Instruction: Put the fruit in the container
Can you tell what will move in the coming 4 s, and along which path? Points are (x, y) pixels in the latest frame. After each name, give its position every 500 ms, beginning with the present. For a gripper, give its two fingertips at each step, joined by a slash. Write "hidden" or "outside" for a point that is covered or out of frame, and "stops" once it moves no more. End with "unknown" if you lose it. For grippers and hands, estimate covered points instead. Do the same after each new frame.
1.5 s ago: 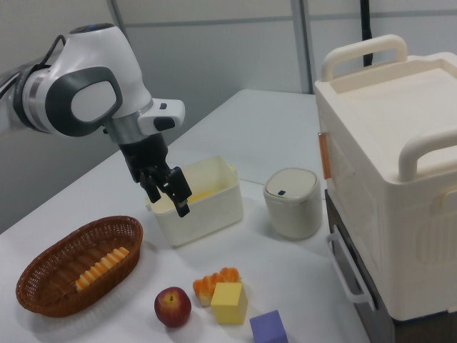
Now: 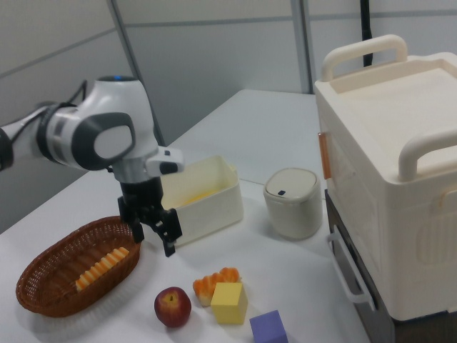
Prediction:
red apple: (173, 307) (173, 307) (173, 307) (173, 292) (176, 230) (179, 191) (183, 185) hidden hidden
gripper: (169, 255)/(141, 242) (181, 290)/(153, 276) (186, 310)/(158, 297) (185, 311)/(160, 301) (191, 240)/(166, 233) (189, 190)/(166, 185) (195, 187)/(172, 181) (197, 187)/(171, 181) (196, 197)/(170, 190)

